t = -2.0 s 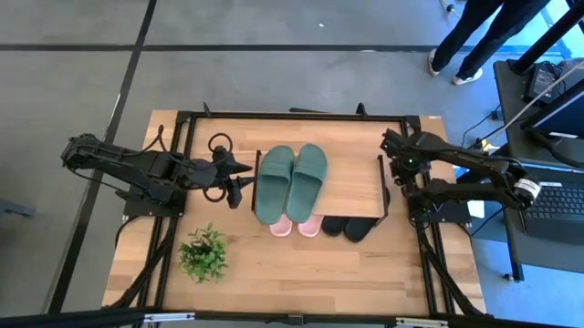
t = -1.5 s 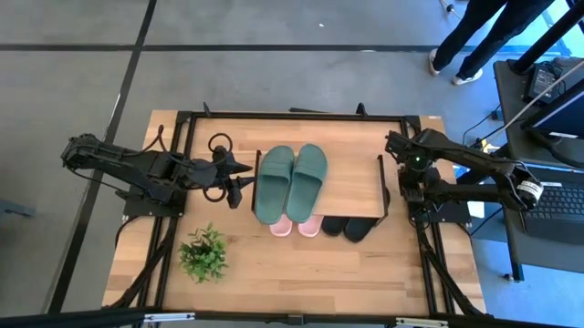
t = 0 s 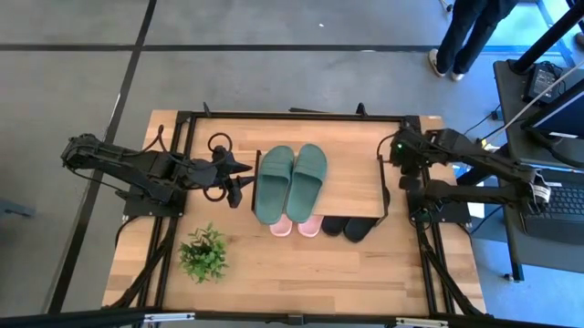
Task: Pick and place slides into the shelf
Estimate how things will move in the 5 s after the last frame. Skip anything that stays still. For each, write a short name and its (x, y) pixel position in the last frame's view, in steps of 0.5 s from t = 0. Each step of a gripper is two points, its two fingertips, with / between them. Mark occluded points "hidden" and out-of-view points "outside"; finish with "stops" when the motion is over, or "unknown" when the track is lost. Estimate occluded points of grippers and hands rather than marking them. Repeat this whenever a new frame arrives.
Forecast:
wooden shelf with black frame: (320, 188) (320, 188) (320, 188) (320, 188) (320, 188) (322, 188) (334, 188) (343, 188) stops
green slide: (274, 185) (274, 185) (274, 185) (274, 185) (274, 185) (276, 185) (287, 185) (296, 187) stops
green slide: (307, 182) (307, 182) (307, 182) (307, 182) (307, 182) (309, 182) (320, 183) (329, 184) stops
pink slide: (282, 205) (282, 205) (282, 205) (282, 205) (282, 205) (282, 205) (286, 205) (293, 206) stops
black slide: (368, 211) (368, 211) (368, 211) (368, 211) (368, 211) (368, 211) (372, 211) (380, 210) stops
robot's left gripper: (252, 168)/(256, 177) (252, 168)/(256, 177) (252, 168)/(256, 177) (240, 174)/(245, 182) (240, 188)/(244, 195) (250, 180)/(255, 187) (264, 183)/(269, 189) (273, 182)/(277, 188) (272, 182)/(277, 188) (254, 159)/(258, 167) (250, 147)/(252, 157)
robot's right gripper: (403, 169)/(404, 163) (397, 174)/(398, 169) (397, 173)/(398, 167) (404, 156)/(406, 150) (407, 146)/(410, 140) (405, 136)/(410, 132) (406, 136)/(410, 132) (406, 136)/(410, 132) (406, 136)/(410, 132) (403, 131)/(408, 127) (381, 127)/(385, 124)

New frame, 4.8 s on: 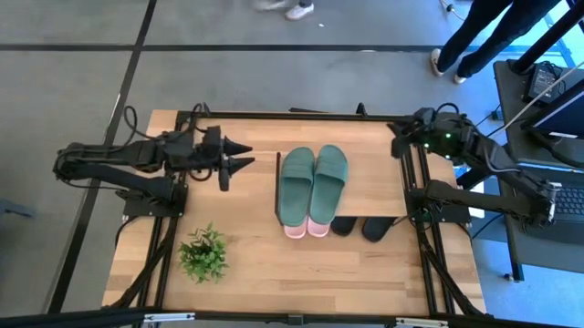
robot's left gripper: (252, 149)/(255, 158) (243, 141)/(244, 151) (233, 148)/(233, 157) (221, 153)/(221, 162) (226, 158)/(227, 165) stops
robot's right gripper: (388, 123)/(393, 120) (380, 127)/(384, 123) (381, 122)/(386, 119) (383, 126)/(386, 123) (383, 135)/(386, 132) (382, 139)/(385, 136) stops

